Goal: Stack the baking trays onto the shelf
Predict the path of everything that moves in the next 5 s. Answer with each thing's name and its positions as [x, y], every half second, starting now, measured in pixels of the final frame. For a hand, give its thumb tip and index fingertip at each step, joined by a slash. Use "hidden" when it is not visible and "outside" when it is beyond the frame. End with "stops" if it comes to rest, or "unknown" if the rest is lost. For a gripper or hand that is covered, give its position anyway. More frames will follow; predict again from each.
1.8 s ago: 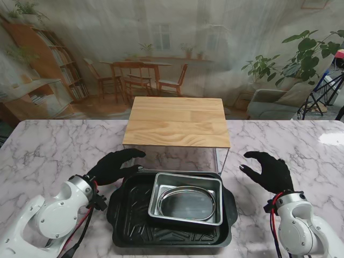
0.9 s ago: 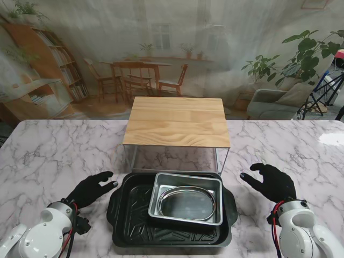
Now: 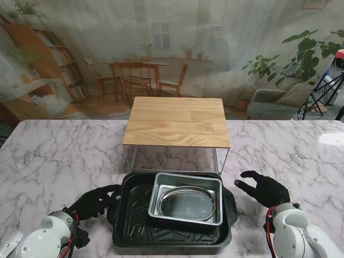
right hand: [235, 182]/[241, 175] [233, 183]/[238, 175] [225, 186]/[232, 180] [218, 190]/[225, 185] [214, 190]/[224, 186] [213, 189]/[224, 186] [216, 193]/[224, 187] [219, 194]/[225, 187] [220, 193]/[227, 187] [220, 192]/[228, 187] [223, 193]/[228, 188]

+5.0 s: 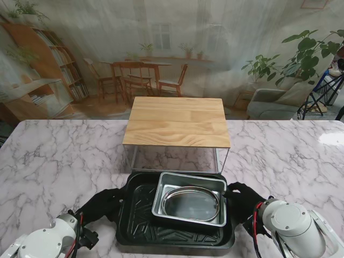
black baking tray: [176, 210] [177, 211] [177, 211] [178, 211] [178, 212] [177, 212] [175, 209] [176, 207] [177, 203] [179, 191] [183, 187]
rectangular steel pan: [190, 201] [191, 202] [191, 202] [191, 201] [192, 201] [193, 202] [194, 200] [195, 198] [198, 195] [200, 184] [205, 181]
oval steel dish: [191, 204] [192, 205] [192, 205] [192, 205] [193, 206] [193, 207] [193, 205] [195, 202] [197, 199] [198, 188] [202, 185]
left hand: [123, 201]/[124, 192] [124, 202]/[125, 193] [124, 202]/[125, 193] [121, 204]/[123, 195] [119, 203]/[121, 193] [117, 199]/[121, 190] [116, 195]/[121, 187] [117, 189]/[123, 183] [118, 183]/[126, 176] [119, 174]/[129, 171] [124, 169]/[135, 168]
right hand: [223, 193]/[228, 188] [222, 192]/[228, 188] [225, 195]/[229, 188] [225, 193]/[229, 187] [227, 196]/[232, 188] [230, 201]/[234, 191] [231, 203]/[236, 190] [233, 202]/[239, 189] [236, 201]/[242, 188] [237, 190]/[243, 176] [240, 187]/[246, 174]

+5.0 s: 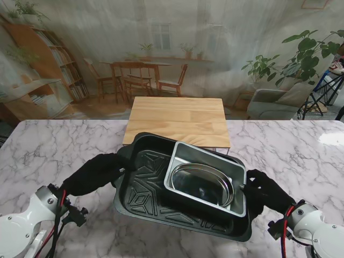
black baking tray: [183, 187] [187, 196] [184, 206] [181, 206] [180, 205] [179, 204] [179, 204] [179, 199] [176, 194] [174, 179] [174, 166]
rectangular steel pan: [205, 181] [208, 190] [205, 202] [198, 198] [195, 196] [194, 197] [194, 198] [195, 195] [194, 191] [194, 179] [194, 169]
oval steel dish: [202, 185] [205, 195] [203, 207] [199, 202] [197, 200] [195, 200] [195, 201] [195, 198] [193, 193] [191, 183] [190, 173]
left hand: [124, 169]/[135, 168] [131, 174]/[142, 174] [130, 185]/[140, 185] [124, 200]/[132, 198] [122, 209]/[128, 204] [121, 207]/[126, 203] [118, 205]/[124, 199] [116, 199]/[122, 193] [112, 192]/[118, 187] [112, 170]/[120, 166] [114, 152]/[125, 149]
right hand: [240, 187]/[246, 174] [241, 197]/[248, 186] [236, 207]/[245, 197] [230, 192]/[238, 182] [227, 184]/[235, 173] [228, 183]/[234, 172] [229, 185]/[236, 172] [232, 181]/[239, 168] [232, 178]/[239, 164] [232, 170]/[240, 157] [232, 161]/[240, 150]

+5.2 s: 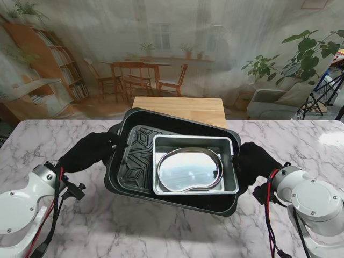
black baking tray: [174, 162] [174, 152] [176, 142] [177, 134] [176, 127] [175, 123] [174, 118] [173, 114] stops
rectangular steel pan: [195, 165] [194, 154] [194, 143] [194, 135] [193, 127] [192, 123] [191, 118] [190, 114] stops
oval steel dish: [190, 170] [191, 160] [192, 149] [193, 141] [193, 133] [192, 130] [190, 125] [189, 120] stops
left hand: [116, 146]/[127, 145] [118, 138]/[128, 137] [120, 133]/[129, 131] [122, 127]/[131, 125] [124, 119]/[132, 117] [123, 115]/[131, 113] [122, 109]/[130, 107] [122, 104]/[130, 101] [124, 104]/[130, 99] [128, 102]/[131, 97] [135, 101]/[134, 93]
right hand: [231, 159]/[240, 148] [230, 146]/[239, 136] [229, 131]/[238, 122] [228, 121]/[237, 113] [227, 113]/[236, 105] [226, 110]/[235, 102] [224, 105]/[233, 97] [223, 101]/[231, 93] [221, 101]/[230, 94] [219, 97]/[228, 93] [217, 92]/[227, 93]

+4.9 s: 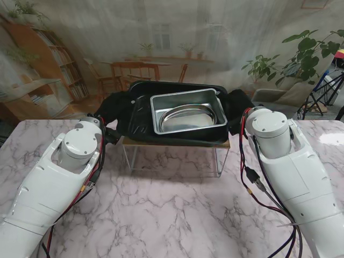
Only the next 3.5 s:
left hand: [134, 102]/[133, 95] [139, 100]/[136, 89] [140, 99]/[136, 86] [137, 96]/[132, 83] [122, 90]/[121, 78] [109, 100]/[112, 92] [106, 122]/[109, 115] [112, 134]/[114, 128]
right hand: [216, 93]/[227, 93] [219, 87]/[226, 89] [219, 85]/[224, 80] [221, 81]/[224, 76] [235, 82]/[235, 77] [243, 102]/[237, 92] [237, 125]/[232, 113] [234, 138]/[230, 128]

